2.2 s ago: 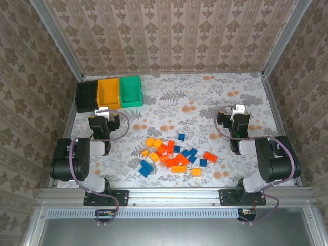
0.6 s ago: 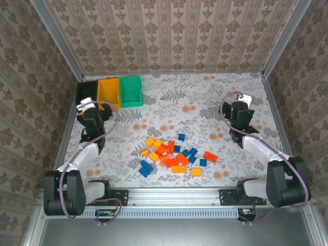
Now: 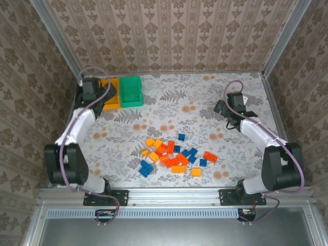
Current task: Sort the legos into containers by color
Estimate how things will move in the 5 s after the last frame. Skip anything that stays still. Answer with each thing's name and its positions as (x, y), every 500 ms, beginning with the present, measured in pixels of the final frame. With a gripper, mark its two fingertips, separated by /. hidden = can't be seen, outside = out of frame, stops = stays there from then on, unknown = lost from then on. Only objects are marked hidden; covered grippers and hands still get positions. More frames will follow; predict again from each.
black bin: (87, 96) (87, 96) (87, 96) (94, 101) (124, 109) (140, 113) (143, 114) stops
yellow bin: (109, 94) (109, 94) (109, 94) (117, 97) (146, 107) (164, 112) stops
green bin: (131, 92) (131, 92) (131, 92) (139, 94) (169, 107) (187, 111) (189, 113) stops
robot's left gripper: (97, 97)/(110, 89) (111, 98)/(124, 95) (115, 97)/(122, 96) (123, 100)/(126, 99) (154, 111)/(158, 111) (174, 117)/(178, 117) (174, 118)/(179, 118) (170, 114)/(188, 113) (160, 112)/(179, 112) (153, 126)/(171, 127) (150, 127)/(168, 127)
robot's right gripper: (221, 106)/(237, 115) (215, 112)/(232, 119) (216, 111)/(233, 118) (216, 111)/(233, 118) (216, 112)/(233, 120) (217, 115)/(234, 123) (218, 115)/(235, 123) (219, 116)/(236, 125) (206, 142)/(224, 149) (206, 153)/(223, 161) (203, 155)/(220, 162)

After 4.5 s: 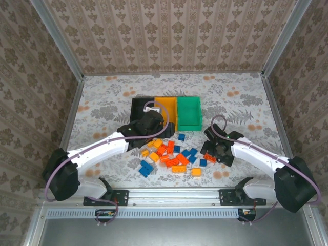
long orange brick: (210, 157) (210, 157) (210, 157) hidden hidden hidden (188, 113) stops
square yellow brick: (154, 157) (154, 157) (154, 157) (154, 157) (154, 157) (154, 157) (154, 160) (155, 165) stops
robot's left gripper: (153, 126)/(171, 127) (150, 127)/(168, 127) (147, 126)/(165, 126) (137, 131)/(155, 129) (130, 139)/(148, 136) (135, 147)/(150, 146) (139, 149)/(151, 150) (140, 152)/(148, 152) (140, 147)/(146, 147) (139, 113)/(145, 112) (137, 108)/(151, 105)
robot's right gripper: (206, 153)/(224, 161) (203, 154)/(220, 162) (204, 154)/(214, 159) (189, 116)/(200, 118) (184, 106)/(199, 108) (187, 117)/(203, 119) (190, 123)/(205, 125) (191, 122)/(206, 125) (192, 121)/(207, 124) (194, 123)/(210, 126) (197, 126)/(213, 129)

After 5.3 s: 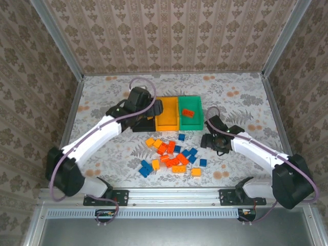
square yellow brick: (150, 142) (150, 142) hidden hidden hidden (150, 142) hidden hidden (141, 150) hidden hidden
square blue brick: (203, 162) (203, 162) (203, 162) hidden hidden (165, 115) stops
robot's left gripper: (139, 108)/(158, 105) (138, 133)/(157, 132) (135, 136)/(153, 134) (133, 139)/(151, 137) (124, 144)/(143, 140) (123, 148)/(142, 145) (134, 145)/(150, 144) (140, 139)/(154, 138) (132, 147)/(144, 145) (134, 149)/(144, 147) (136, 141)/(144, 140)
robot's right gripper: (205, 143)/(220, 147) (199, 158)/(213, 159) (202, 164)/(212, 164) (205, 162)/(211, 162) (180, 129)/(185, 128) (164, 114)/(171, 113) (167, 116)/(179, 115) (179, 118)/(192, 118) (183, 115)/(196, 116) (184, 115)/(197, 116) (188, 116)/(201, 117)

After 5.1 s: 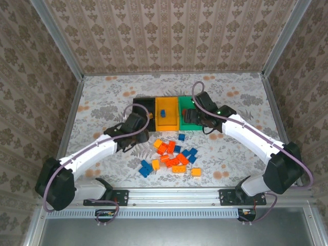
square blue brick: (193, 152) (193, 152) (193, 152) (193, 152) hidden hidden hidden hidden hidden (162, 119) (161, 119)
robot's left gripper: (137, 136)/(145, 135) (138, 114)/(146, 112) (137, 109)/(155, 106) (142, 131)/(160, 131) (138, 138)/(156, 136) (137, 138)/(155, 136) (135, 139)/(153, 137) (130, 141)/(148, 139) (125, 148)/(143, 144) stops
robot's right gripper: (188, 116)/(201, 118) (195, 122)/(208, 124) (196, 131)/(210, 133) (193, 151)/(206, 151) (194, 150)/(205, 150) (199, 145)/(212, 146) (200, 146)/(209, 148) (194, 134)/(199, 135) (163, 116)/(169, 115) (161, 113)/(173, 112) (181, 138)/(194, 139)

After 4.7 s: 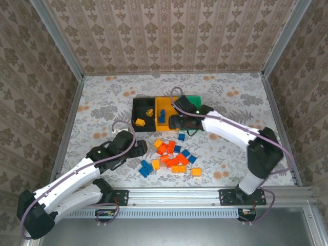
square blue brick: (181, 137) hidden hidden hidden hidden (170, 119) stops
robot's left gripper: (125, 149)/(143, 145) (125, 150)/(143, 146) (125, 151)/(143, 147) (125, 150)/(143, 146) (125, 151)/(142, 147) (126, 151)/(144, 147) (146, 143)/(161, 145) (149, 142)/(160, 144) (146, 143)/(158, 145) (150, 143)/(156, 144) (139, 122)/(145, 121)
robot's right gripper: (172, 124)/(185, 124) (177, 139)/(190, 139) (180, 136)/(188, 137) (183, 133)/(188, 133) (165, 115)/(170, 115) (162, 112)/(173, 112) (181, 119)/(193, 120) (190, 120)/(202, 122) (190, 118)/(202, 121) stops

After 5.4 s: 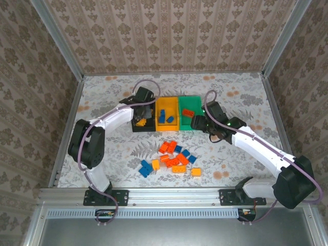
square yellow brick: (143, 119) hidden (143, 111) (143, 111) (143, 111) hidden hidden (141, 110) stops
square yellow brick: (155, 165) (155, 165) (155, 165) (155, 165) (155, 165) (155, 165) (155, 165) (157, 164) (160, 162) stops
square yellow brick: (196, 172) (196, 172) (196, 172) hidden hidden hidden (146, 115) stops
robot's left gripper: (138, 114)/(147, 113) (138, 112)/(156, 110) (136, 133)/(155, 132) (134, 134)/(152, 132) (122, 144)/(140, 141) (123, 153)/(141, 150) (134, 155)/(149, 154) (142, 160)/(152, 160) (152, 155)/(161, 155) (145, 158)/(156, 159) (147, 164)/(154, 164)
robot's right gripper: (195, 122)/(207, 125) (193, 144)/(206, 144) (188, 171)/(201, 168) (197, 170)/(204, 169) (162, 133)/(170, 131) (140, 114)/(148, 112) (143, 114)/(156, 112) (163, 116)/(176, 115) (172, 116)/(185, 116) (174, 117)/(187, 117) (179, 114)/(193, 115)

